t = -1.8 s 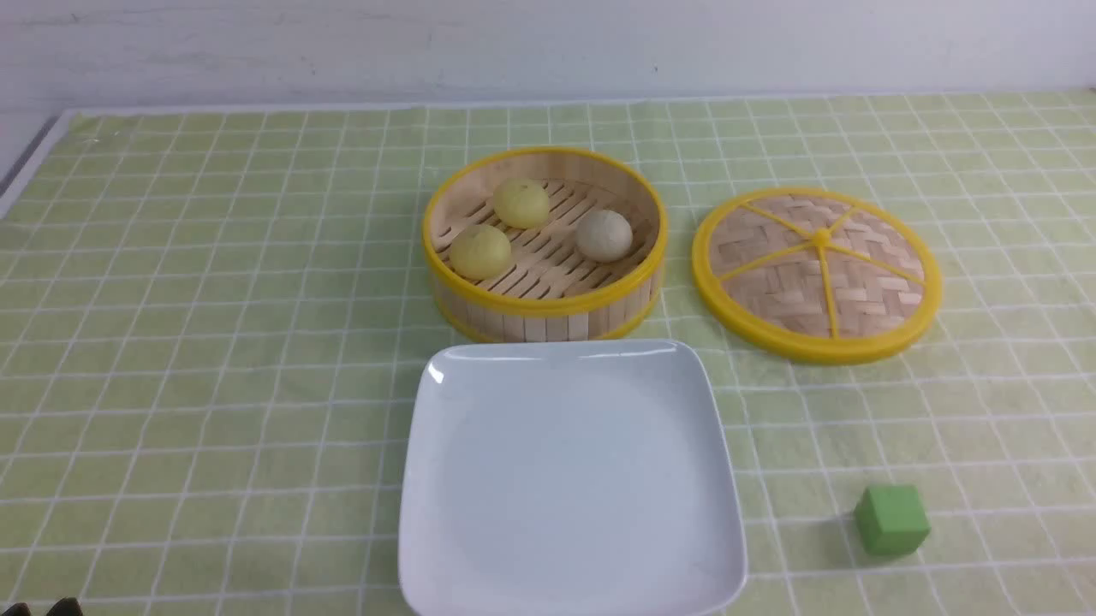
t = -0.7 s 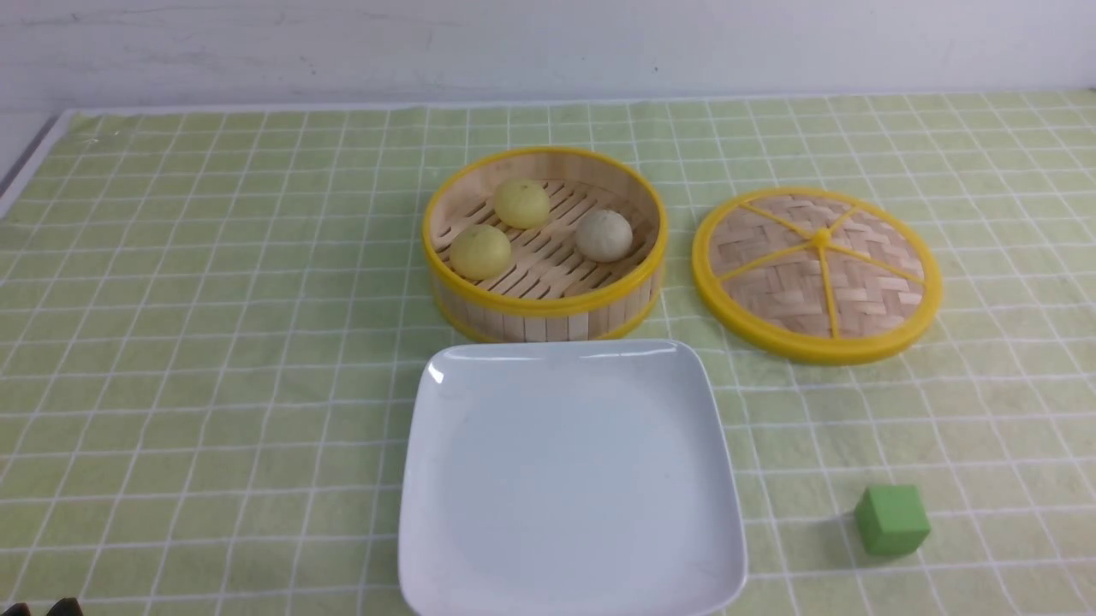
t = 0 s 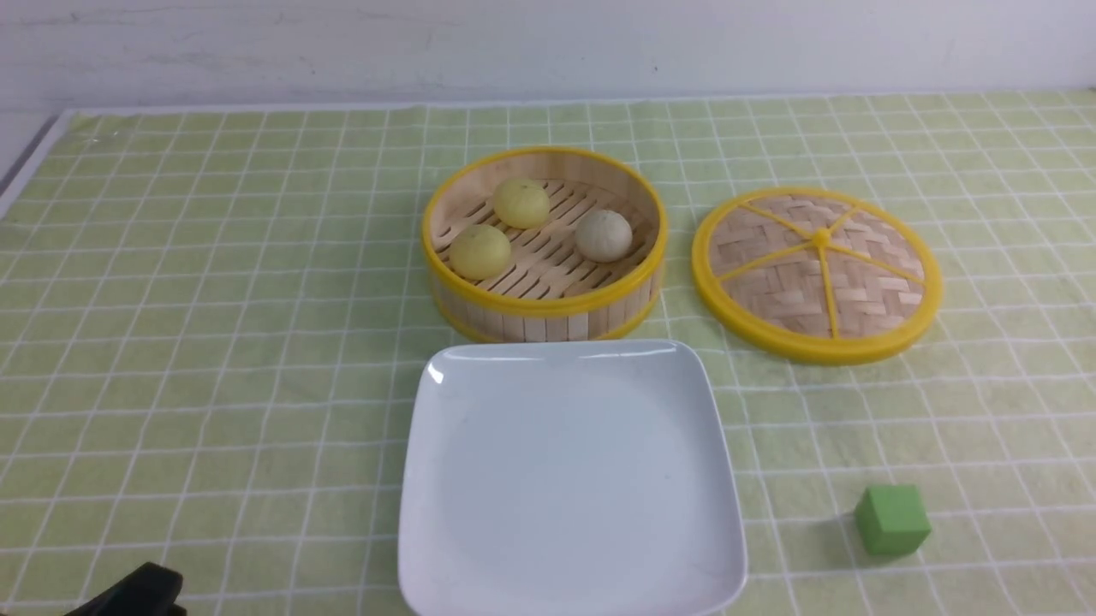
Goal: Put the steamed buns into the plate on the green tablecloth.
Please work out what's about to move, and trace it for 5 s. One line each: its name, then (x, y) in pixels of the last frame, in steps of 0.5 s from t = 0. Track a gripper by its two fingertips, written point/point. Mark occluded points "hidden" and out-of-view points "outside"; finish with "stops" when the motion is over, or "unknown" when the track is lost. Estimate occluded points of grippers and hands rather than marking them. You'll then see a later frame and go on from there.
white steamed bun: (603, 234) (603, 234) (603, 234) (603, 234) (604, 236) (607, 238) (658, 298) (675, 410) (664, 459) stops
robot's left gripper: (164, 612)/(162, 582) (144, 599)/(143, 574) (88, 581)/(88, 581) (210, 595)/(212, 594) (206, 577)/(230, 568) (199, 576)/(236, 562) (199, 601)/(237, 587) (199, 596)/(237, 582) (223, 551)/(244, 542) (422, 270)/(442, 267) (471, 222)/(518, 226)
robot's right gripper: outside outside outside (820, 552)/(844, 548) (640, 311)/(686, 301) (591, 224)/(633, 210) (672, 170)/(676, 168) (634, 456)/(666, 445) (771, 340)/(817, 323) outside outside

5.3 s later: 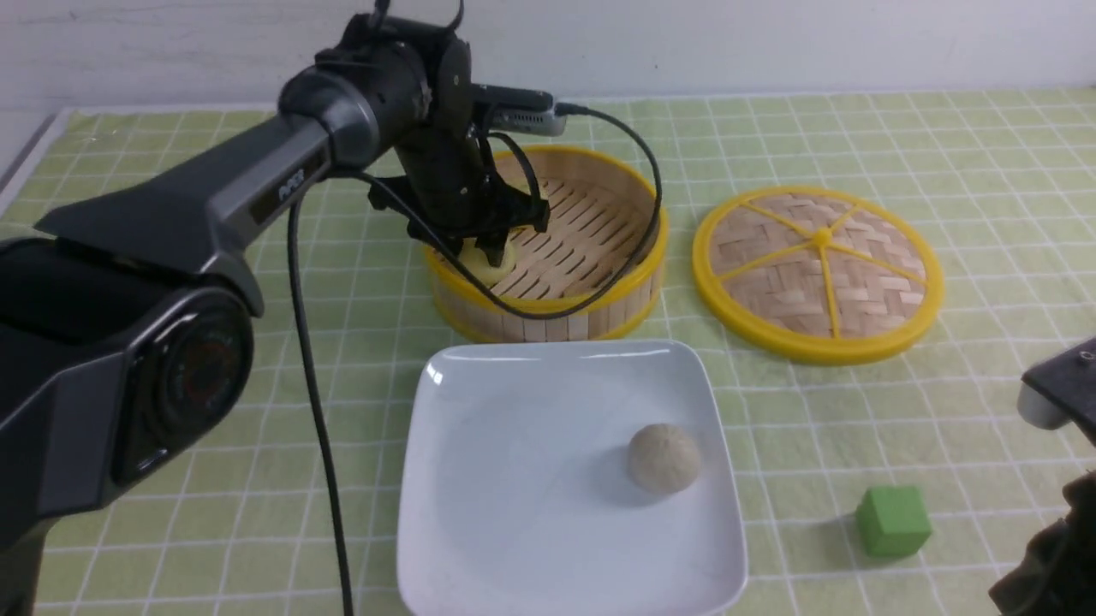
yellow steamed bun: (485, 253) (477, 233) (476, 272) (482, 360) (488, 448) (488, 448) (488, 448) (488, 448) hidden (488, 448) (488, 448)
yellow steamed bun: hidden (521, 202) (521, 202) (521, 202) (521, 202) (513, 189) (505, 176) (465, 192) (490, 517) stops
robot's left gripper: (462, 254)/(499, 260) (472, 160)/(475, 160) (489, 424)/(505, 427) (497, 297)/(504, 297) (486, 198)/(536, 189) (508, 217)/(551, 220) (506, 184)/(508, 184) (400, 266)/(404, 266) (484, 522)/(502, 525) (466, 464)/(543, 474) (452, 464)/(531, 477)
robot's right gripper: (1007, 607)/(1009, 605) (1009, 611)/(1012, 609) (1002, 605)/(1007, 602) (997, 599)/(1004, 595) (990, 592)/(998, 587) (984, 588)/(995, 581) (982, 589)/(996, 581) (983, 588)/(999, 579) (987, 601)/(1002, 591) outside outside

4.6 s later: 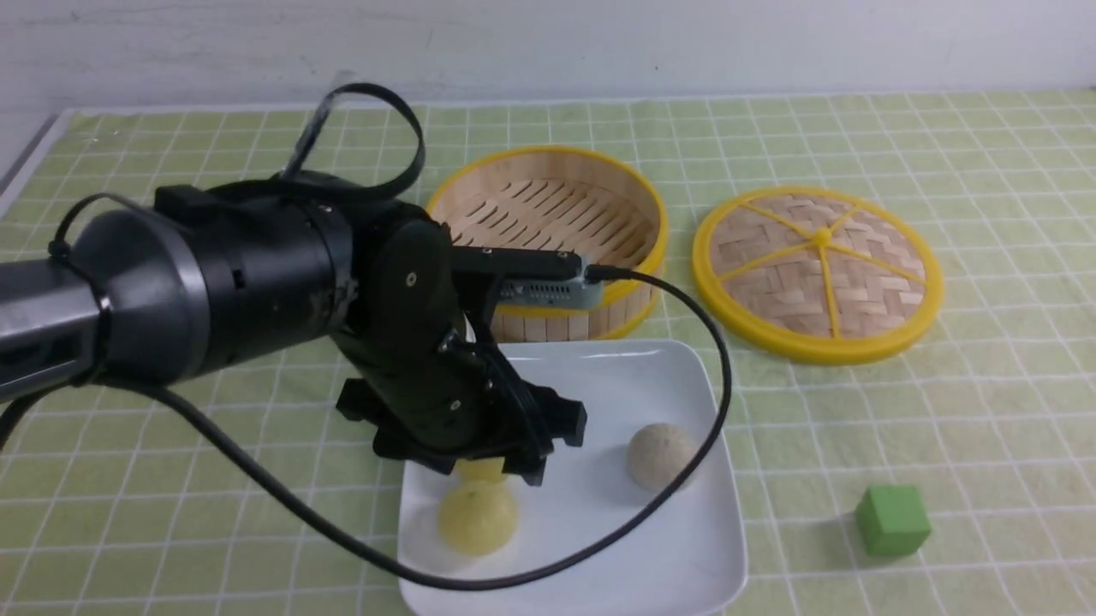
robot's left gripper: (459, 459)/(537, 470) (453, 464)/(531, 476) (450, 457)/(513, 470) (451, 428)/(451, 428) (299, 414)/(300, 414) (303, 430)/(304, 430) (247, 481)/(250, 481) (59, 604)/(66, 604) outside stops

